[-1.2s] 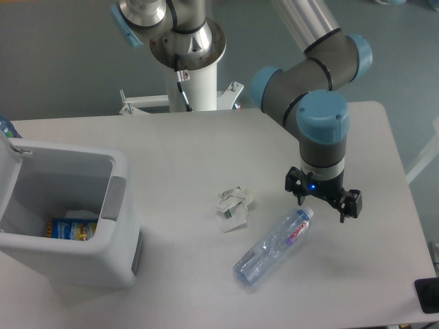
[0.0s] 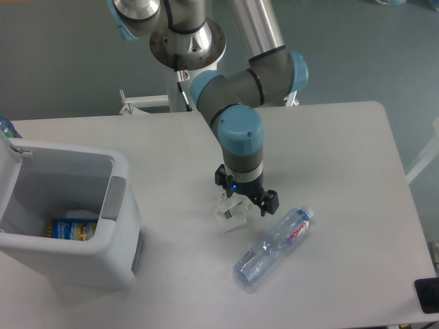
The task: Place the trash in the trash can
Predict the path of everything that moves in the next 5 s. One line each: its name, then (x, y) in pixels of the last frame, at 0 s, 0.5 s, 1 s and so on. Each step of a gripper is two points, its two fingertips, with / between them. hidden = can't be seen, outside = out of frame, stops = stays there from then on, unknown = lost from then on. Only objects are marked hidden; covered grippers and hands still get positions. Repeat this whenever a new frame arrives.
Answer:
crumpled white wrapper: (234, 208) (237, 211) (239, 211) (235, 214) (206, 221) (133, 209) (80, 204) (81, 220) stops
gripper: (265, 207)/(234, 191) (246, 214)/(226, 201) (235, 208)/(235, 208) (238, 204)/(238, 204) (200, 233)/(200, 233) (131, 206)/(131, 206) (84, 193)/(32, 168) (104, 199)/(50, 175) (273, 254)/(223, 244) (293, 279)/(250, 266) (281, 277)/(245, 258)

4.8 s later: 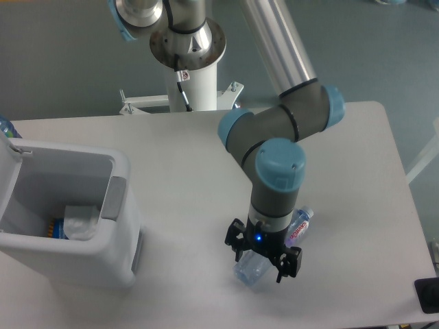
crumpled white wrapper: (81, 222) (81, 222) (81, 222) (81, 222) (81, 222) (81, 222) (81, 222) (81, 222) (81, 222) (83, 218) (85, 213)
clear plastic bottle: (273, 247) (273, 247) (273, 247) (273, 248) (272, 252) (259, 261) (213, 255) (124, 209) (59, 188) (42, 209) (51, 228)
gripper: (285, 275)/(247, 256) (274, 281)/(239, 261) (275, 281)/(242, 260) (269, 280)/(252, 268) (268, 280)/(256, 273) (269, 283)/(253, 276) (245, 279)/(225, 268) (160, 218)/(141, 198) (14, 180)/outside (25, 195)/outside (106, 215)/(68, 163)

